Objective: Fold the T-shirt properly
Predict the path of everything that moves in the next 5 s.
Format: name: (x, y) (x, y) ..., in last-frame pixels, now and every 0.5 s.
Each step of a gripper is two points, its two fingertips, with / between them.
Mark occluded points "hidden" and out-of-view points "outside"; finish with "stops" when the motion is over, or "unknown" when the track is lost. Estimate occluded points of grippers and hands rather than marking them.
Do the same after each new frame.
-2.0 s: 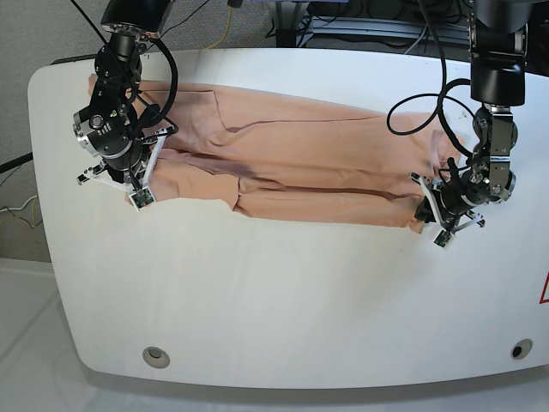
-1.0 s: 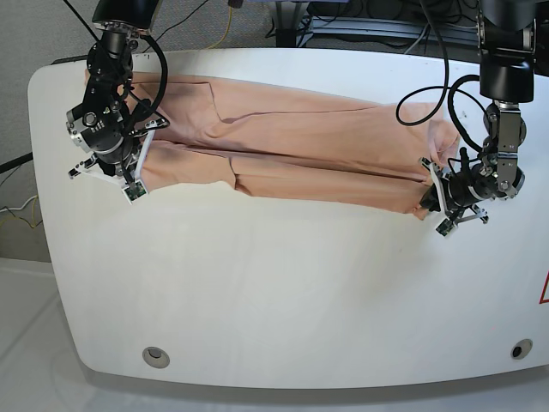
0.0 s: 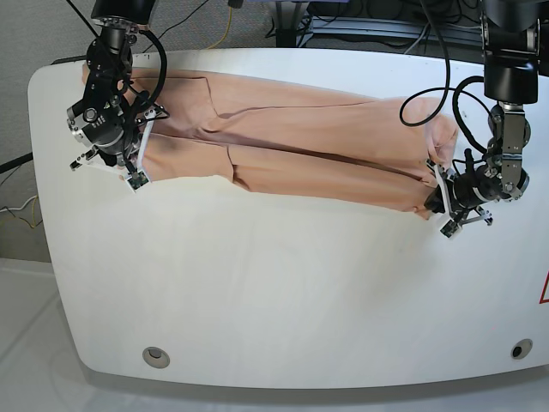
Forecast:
peach T-shirt: (271, 139) (271, 135) (271, 130) (272, 125) (271, 127) (272, 129) (272, 130) (274, 131) (279, 131) stops
robot's left gripper: (429, 209)/(428, 208) (433, 209)/(432, 208) (436, 203)/(434, 202) (431, 194)/(429, 193) (429, 193)/(428, 192) (433, 195)/(431, 194) (435, 196)/(431, 193) (456, 207)/(429, 186) (470, 221)/(442, 200) (472, 254)/(443, 232) (446, 240)/(425, 221)
robot's right gripper: (129, 153)/(127, 154) (130, 135)/(128, 136) (134, 119)/(132, 120) (140, 110)/(138, 111) (142, 110)/(140, 111) (142, 115)/(140, 116) (142, 121)/(140, 122) (157, 117)/(126, 133) (159, 137)/(125, 155) (156, 149)/(122, 167) (152, 143)/(126, 156)

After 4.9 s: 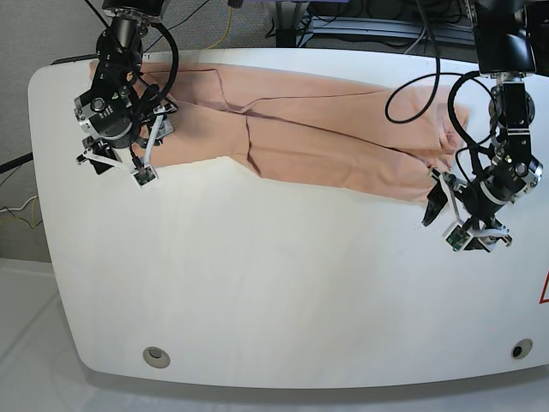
peach T-shirt: (280, 131) (280, 131) (280, 131) (280, 131) (280, 146) (287, 160) (293, 171) (293, 179) stops
robot's left gripper: (452, 248)/(426, 225) (429, 193)/(428, 192) (425, 167)/(424, 167) (416, 145)/(416, 145) (411, 149)/(410, 149) (411, 160)/(411, 160) (418, 168)/(418, 167) (437, 182)/(436, 182) (437, 185)/(436, 185) (442, 207)/(441, 207) (459, 230)/(435, 216)
robot's right gripper: (155, 144)/(122, 161) (148, 138)/(147, 138) (149, 126)/(148, 126) (162, 118)/(161, 119) (173, 127)/(172, 128) (180, 149)/(180, 149) (183, 169)/(183, 169) (184, 174)/(183, 174) stops

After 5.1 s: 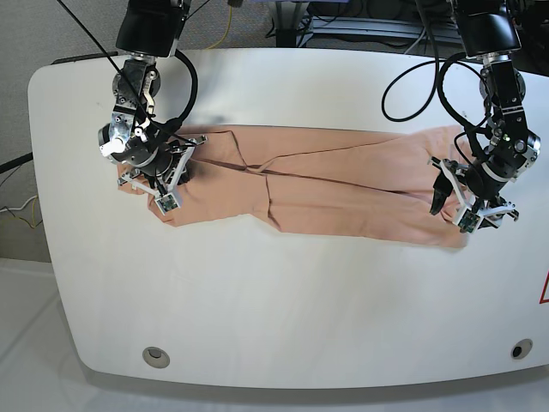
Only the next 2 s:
peach T-shirt: (294, 183) (283, 176) stops
robot's right gripper: (184, 174)/(184, 174) (170, 174)/(169, 175) (158, 196)/(157, 196) stops

